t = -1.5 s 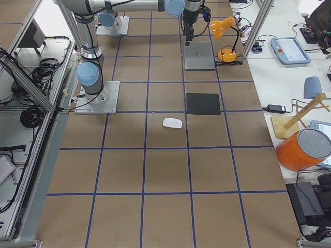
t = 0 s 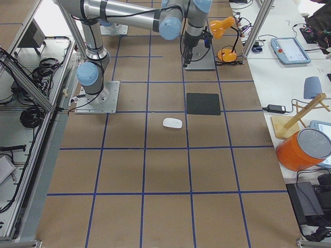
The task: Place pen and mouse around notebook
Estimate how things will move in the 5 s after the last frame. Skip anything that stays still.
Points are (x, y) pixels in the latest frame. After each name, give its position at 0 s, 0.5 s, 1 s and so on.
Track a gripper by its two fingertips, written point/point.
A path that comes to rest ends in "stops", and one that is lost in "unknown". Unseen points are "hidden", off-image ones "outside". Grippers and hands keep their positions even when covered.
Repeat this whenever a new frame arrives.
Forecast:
white computer mouse: (173, 123) (173, 123) (173, 123) (173, 123) (173, 123) (174, 123) (185, 115) (200, 105) (207, 100) stops
pink pen: hidden hidden (169, 9) (169, 9) (169, 9) (169, 8) (171, 10) (174, 12) (175, 20) (173, 33) (171, 45)
left gripper: outside outside (171, 4)/(171, 1) (170, 7)/(170, 4) (168, 10)/(168, 7) (168, 10)/(168, 8) (171, 11)/(170, 9) (175, 13)/(174, 11) (176, 21)/(174, 19) (174, 33)/(172, 32) (173, 45)/(170, 44)
right gripper: (185, 67)/(186, 61) (182, 92)/(183, 86) (178, 118)/(179, 110) (176, 129)/(176, 120) (175, 130)/(175, 121) (175, 129)/(176, 120) (185, 121)/(186, 113) (201, 110)/(201, 103) (206, 98)/(206, 91) (201, 85)/(202, 78) (197, 73)/(197, 66)

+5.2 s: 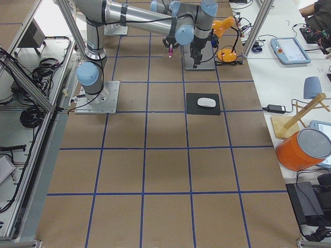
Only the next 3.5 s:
pink pen: (171, 51) (169, 52) (166, 54) stops
right gripper: (195, 68)/(195, 61) (190, 59)/(191, 53) (186, 50)/(186, 45) (183, 45)/(184, 40) stops

